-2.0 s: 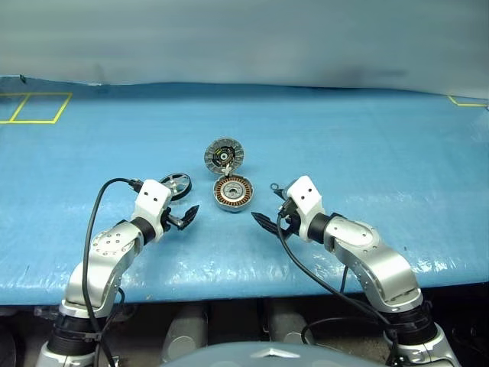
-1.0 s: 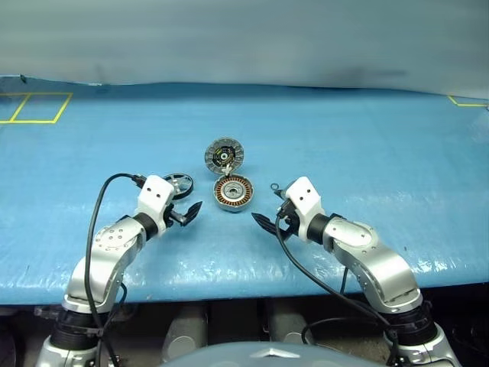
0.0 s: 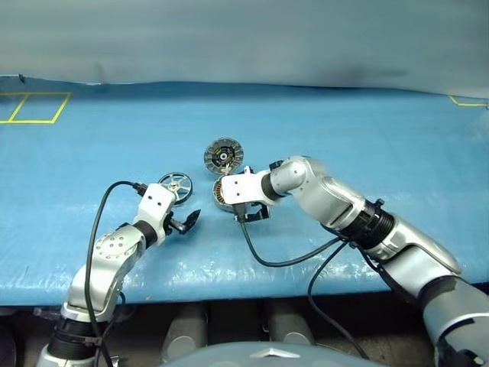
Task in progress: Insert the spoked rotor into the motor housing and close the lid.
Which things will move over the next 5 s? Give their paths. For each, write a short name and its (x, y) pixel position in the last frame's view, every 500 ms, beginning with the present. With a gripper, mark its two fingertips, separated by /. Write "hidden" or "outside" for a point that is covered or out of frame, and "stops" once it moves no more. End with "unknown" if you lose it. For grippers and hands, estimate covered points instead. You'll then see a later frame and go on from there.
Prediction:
motor housing with copper coils: (233, 193) (232, 193) (232, 194) (230, 199) (228, 206) stops
round motor lid: (224, 156) (223, 157) (222, 157) (222, 161) (221, 168) stops
left gripper: (201, 209)/(172, 191) (203, 209)/(174, 191) (205, 209)/(175, 192) (206, 208)/(177, 191) (207, 207)/(178, 190) (208, 207)/(178, 190) (210, 210)/(181, 192) (212, 212)/(183, 193) (212, 211)/(183, 193) (212, 211)/(183, 193) (208, 209)/(178, 192)
right gripper: (235, 219)/(246, 168) (235, 214)/(245, 173) (235, 210)/(243, 177) (233, 215)/(242, 183) (231, 225)/(239, 190) (235, 226)/(243, 183) (252, 193)/(263, 170) (258, 180)/(284, 171) (262, 185)/(284, 180) (270, 186)/(277, 183) (253, 181)/(257, 179)

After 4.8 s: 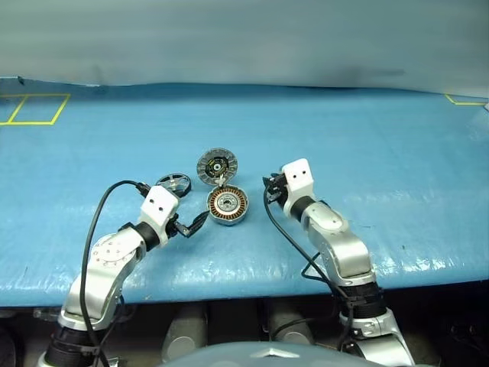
left gripper: (209, 210)/(180, 192) (206, 208)/(175, 192) (205, 206)/(173, 192) (206, 206)/(173, 191) (206, 205)/(174, 190) (207, 204)/(175, 189) (209, 205)/(176, 189) (210, 212)/(180, 195) (211, 220)/(184, 200) (211, 222)/(186, 203) (212, 216)/(186, 197)
right gripper: (264, 178)/(269, 176) (236, 185)/(240, 183) (219, 194)/(222, 191) (219, 201)/(222, 198) (216, 202)/(222, 197) (221, 201)/(227, 196) (225, 201)/(230, 196) (222, 202)/(227, 196) (219, 203)/(224, 197) (219, 190)/(223, 187) (223, 196)/(228, 190)

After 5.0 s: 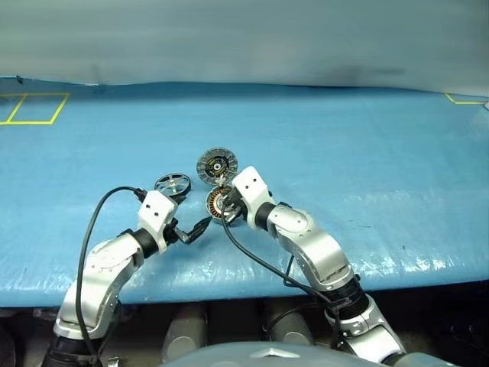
left gripper: (212, 216)/(186, 197) (184, 178)/(153, 161) (154, 176)/(131, 151) (155, 190)/(147, 160) (162, 193)/(164, 163) (163, 190)/(167, 164) (164, 188)/(171, 165) (170, 183)/(176, 162) (172, 183)/(177, 163) (173, 189)/(178, 170) (173, 187)/(177, 173)
right gripper: (223, 196)/(228, 190) (235, 192)/(239, 187) (226, 193)/(229, 190) (233, 208)/(235, 205) (244, 212)/(246, 209) (248, 214)/(250, 211) (251, 217)/(254, 214) (251, 219)/(253, 216) (253, 218)/(255, 215) stops

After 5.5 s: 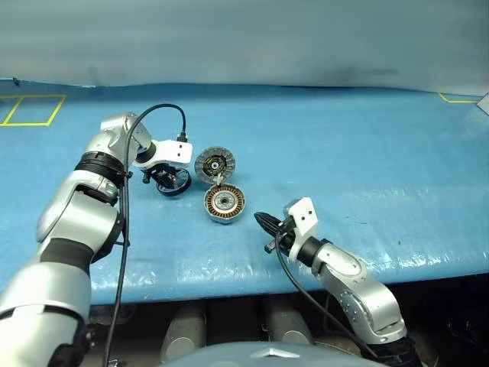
spoked rotor: (173, 181) (160, 175) (176, 187) (199, 189) (221, 189) (225, 193) (224, 194) (221, 196) (224, 200) (228, 202) (228, 202)
left gripper: (173, 186)/(176, 177) (161, 181)/(163, 172) (175, 197)/(174, 187) (199, 199)/(197, 190) (220, 198)/(219, 189) (222, 200)/(223, 192) (219, 203)/(221, 194) (217, 204)/(219, 196) (215, 209)/(220, 192) (218, 210)/(221, 195) (215, 205)/(213, 200)
right gripper: (254, 215)/(257, 212) (249, 206)/(252, 203) (250, 211)/(252, 208) (251, 217)/(254, 214) (253, 222)/(255, 219) (253, 222)/(255, 219) (253, 222)/(255, 219) (255, 221)/(257, 218) (256, 221)/(258, 218) (258, 213)/(260, 211) (251, 195)/(253, 192)

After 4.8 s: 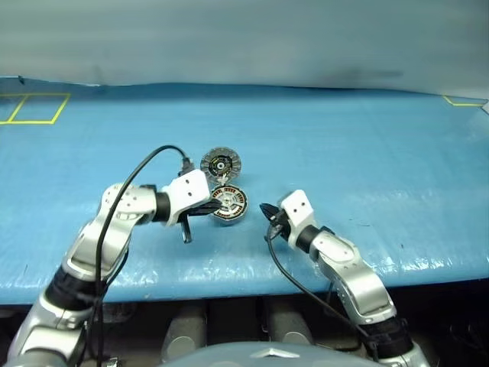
round motor lid: (221, 165) (222, 165) (223, 166) (222, 166) (221, 166) (224, 168) (227, 183) (230, 196) (228, 198) stops
left gripper: (222, 206)/(221, 201) (207, 192)/(204, 188) (193, 171)/(191, 167) (194, 146)/(192, 143) (214, 136)/(212, 133) (222, 158)/(222, 154) (227, 174)/(227, 171) (230, 188)/(231, 184) (229, 191)/(229, 188) (225, 197)/(225, 193) (213, 209)/(212, 205)
right gripper: (260, 206)/(262, 203) (245, 198)/(248, 194) (236, 202)/(238, 199) (236, 216)/(238, 213) (247, 226)/(249, 223) (251, 232)/(254, 229) (252, 232)/(254, 229) (252, 227)/(255, 224) (250, 205)/(257, 201) (245, 188)/(256, 183) (222, 195)/(238, 186)

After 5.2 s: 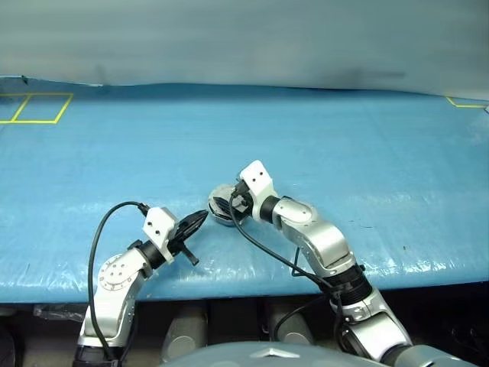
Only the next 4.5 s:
motor housing with copper coils: (229, 206) (228, 205) (227, 205) (226, 204) (226, 204) (226, 204) (225, 203) (225, 202) (224, 201) (221, 199)
round motor lid: (229, 201) (228, 200) (227, 200) (226, 199) (226, 199) (226, 198) (226, 197) (226, 196) (225, 195) (221, 194)
right gripper: (213, 197)/(231, 187) (214, 200)/(231, 190) (212, 200)/(230, 191) (211, 199)/(228, 190) (211, 198)/(228, 190) (211, 199)/(227, 191) (211, 198)/(227, 189) (212, 193)/(230, 184) (212, 193)/(228, 184) (208, 194)/(222, 184)

